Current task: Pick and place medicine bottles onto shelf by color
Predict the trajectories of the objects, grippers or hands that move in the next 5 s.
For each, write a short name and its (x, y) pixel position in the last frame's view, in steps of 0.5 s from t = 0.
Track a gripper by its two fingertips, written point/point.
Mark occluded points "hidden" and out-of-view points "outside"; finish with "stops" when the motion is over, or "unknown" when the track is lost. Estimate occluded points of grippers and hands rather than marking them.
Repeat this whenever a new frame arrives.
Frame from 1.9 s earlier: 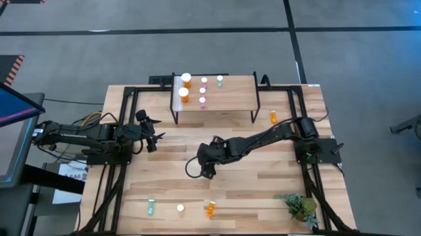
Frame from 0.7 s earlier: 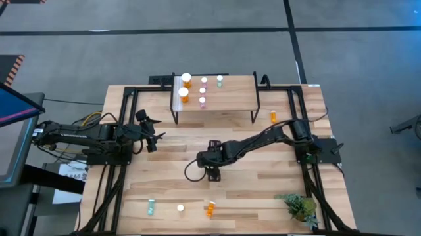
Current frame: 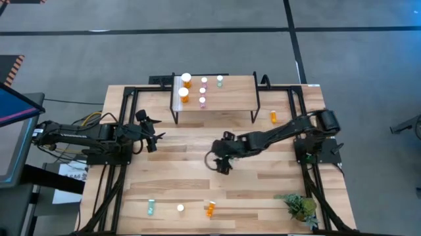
robot's right gripper: (214, 161)/(216, 149) (218, 163)/(221, 152) (219, 163)/(222, 153) (219, 163)/(223, 153) (219, 162)/(222, 154) (220, 160)/(221, 156) (210, 154)/(212, 149) (207, 114)/(210, 110) (215, 97)/(218, 94) (214, 98)/(217, 95) (213, 101)/(216, 97)

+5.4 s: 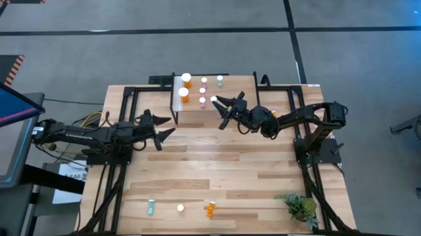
green pill bottle with white cap: (215, 102) (215, 103) (212, 108) (209, 119) (207, 130) (206, 128) (204, 128) (203, 129) (202, 130) (202, 132) (201, 133)
robot's left gripper: (171, 120)/(175, 129) (176, 113)/(180, 121) (197, 115)/(200, 123) (206, 121)/(207, 131) (207, 128)/(207, 137) (207, 130)/(207, 136) (207, 130)/(207, 136) (207, 131)/(207, 135) (207, 133)/(207, 136) (207, 134)/(207, 138) (205, 136)/(205, 139)
robot's right gripper: (213, 101)/(216, 97) (212, 103)/(215, 98) (211, 106)/(213, 102) (207, 122)/(208, 117) (206, 128)/(207, 122) (206, 128)/(207, 122) (202, 127)/(203, 121) (202, 127)/(203, 122) (201, 130)/(202, 124) (200, 135)/(202, 125) (204, 136)/(207, 125)

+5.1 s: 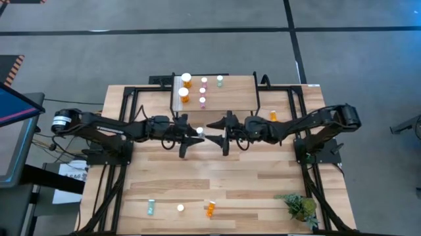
green pill bottle with white cap: (201, 134) (201, 136) (201, 137) (201, 137) (201, 138) (201, 139) (200, 140) (199, 143) stops
robot's left gripper: (204, 136)/(204, 139) (203, 139)/(203, 142) (203, 139)/(203, 142) (203, 139)/(203, 143) (202, 143)/(202, 146) (203, 142)/(203, 145) (203, 142)/(203, 145) (200, 146)/(200, 149) stops
robot's right gripper: (204, 136)/(207, 126) (204, 137)/(205, 127) (204, 136)/(205, 125) (205, 144)/(206, 133) (205, 148)/(207, 137) (207, 150)/(209, 139) (208, 150)/(210, 139) (208, 150)/(210, 139) (206, 147)/(208, 136) (203, 142)/(205, 130) (201, 143)/(203, 131)

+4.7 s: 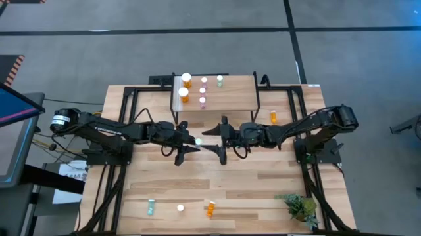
green pill bottle with white cap: (198, 144) (198, 144) (198, 144) (198, 144) (198, 143) (199, 140) (206, 122) (217, 98) (221, 90) stops
robot's left gripper: (200, 146)/(200, 149) (199, 146)/(199, 149) (199, 146)/(199, 150) (199, 146)/(198, 150) (199, 146)/(199, 150) (197, 142)/(197, 150) (188, 135)/(188, 144) (182, 133)/(181, 143) stops
robot's right gripper: (201, 145)/(202, 133) (198, 144)/(201, 133) (194, 146)/(197, 135) (195, 145)/(197, 137) (195, 145)/(197, 139) (195, 143)/(197, 137) (202, 122)/(204, 117) (215, 94)/(219, 90) (216, 92)/(220, 89) stops

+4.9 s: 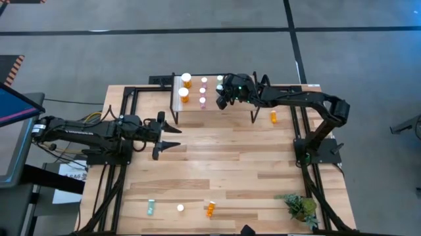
robot's right gripper: (216, 90)/(220, 86) (216, 91)/(220, 87) (216, 91)/(220, 86) (216, 89)/(222, 82) (213, 105)/(218, 95) (211, 157)/(212, 143) (197, 165)/(199, 151) (197, 165)/(198, 151) (195, 161)/(197, 147) stops

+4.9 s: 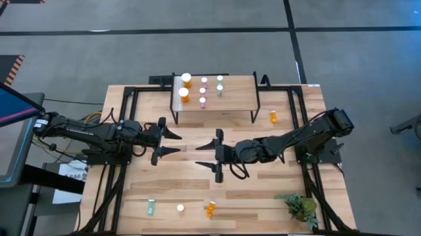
robot's left gripper: (182, 139)/(180, 149) (182, 139)/(181, 149) (182, 138)/(181, 148) (182, 137)/(181, 147) (182, 137)/(181, 147) (171, 137)/(169, 148) (166, 154)/(164, 164) (156, 174)/(154, 185) (149, 184)/(147, 195) (154, 202)/(152, 213) (150, 200)/(150, 211)
robot's right gripper: (195, 162)/(196, 148) (195, 162)/(196, 149) (193, 153)/(195, 140) (193, 145)/(195, 133) (194, 142)/(197, 129) stops

